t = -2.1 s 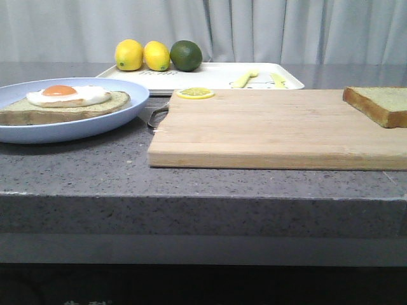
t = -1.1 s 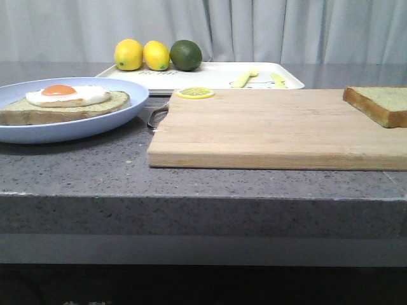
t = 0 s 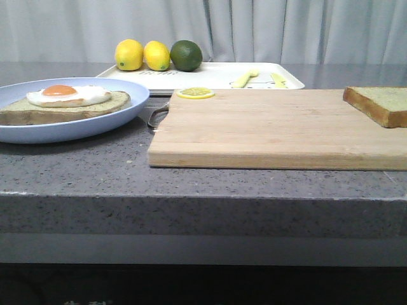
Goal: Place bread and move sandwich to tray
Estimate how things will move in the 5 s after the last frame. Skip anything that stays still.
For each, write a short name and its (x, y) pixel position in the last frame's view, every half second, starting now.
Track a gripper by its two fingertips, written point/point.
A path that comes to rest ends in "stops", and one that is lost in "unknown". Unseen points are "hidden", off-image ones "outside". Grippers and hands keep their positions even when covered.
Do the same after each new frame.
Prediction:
plain bread slice: (383, 105) (383, 105) (383, 105) (383, 105) (383, 105) (383, 105) (381, 105) (368, 75) (317, 39) (161, 23) (74, 47)
right gripper: outside outside outside outside outside outside outside outside (395, 16)/(403, 31) outside (105, 9)/(122, 20)

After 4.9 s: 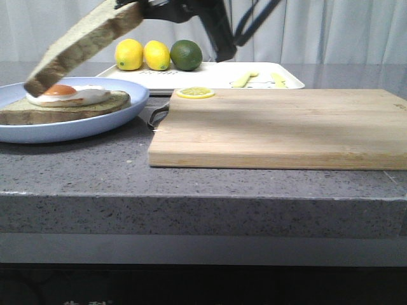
plain bread slice: (84, 46) (42, 53) (46, 57) (52, 67) (62, 79) stops
right gripper: (115, 7)/(132, 17) (73, 16)/(88, 29) (78, 20)/(92, 33) (70, 29)/(100, 56) (144, 15)/(177, 31) outside outside outside outside outside outside

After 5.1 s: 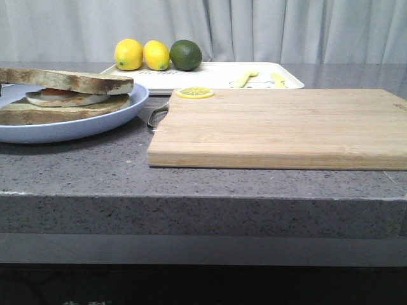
plain bread slice: (64, 81) (64, 81) (72, 79) (114, 16) (144, 18) (153, 47) (153, 53) stops
light blue plate: (61, 111) (62, 111) (66, 112) (107, 39) (136, 36) (144, 66) (146, 74) stops
bread slice with fried egg: (64, 106) (64, 106) (67, 109) (111, 34) (142, 31) (150, 61) (151, 67) stops
left gripper: outside outside outside (49, 31)/(42, 38) (86, 26)/(74, 33) (98, 48)/(83, 56) (83, 10)/(59, 23) outside outside outside outside

